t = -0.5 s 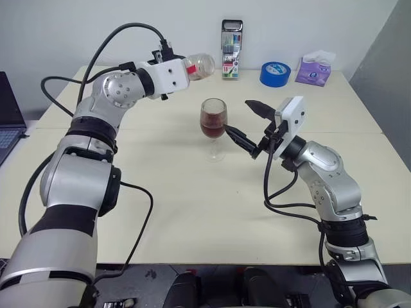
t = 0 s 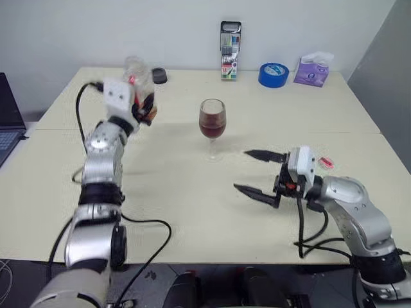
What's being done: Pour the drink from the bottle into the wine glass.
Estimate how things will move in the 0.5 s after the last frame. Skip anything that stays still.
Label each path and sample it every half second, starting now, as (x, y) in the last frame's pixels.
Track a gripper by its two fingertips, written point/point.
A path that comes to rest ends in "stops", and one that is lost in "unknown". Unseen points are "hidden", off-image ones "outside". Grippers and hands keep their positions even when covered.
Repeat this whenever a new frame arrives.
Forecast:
clear plastic drink bottle: (141, 89) (131, 131)
left gripper: (153, 93)/(129, 88) (144, 130)/(120, 129)

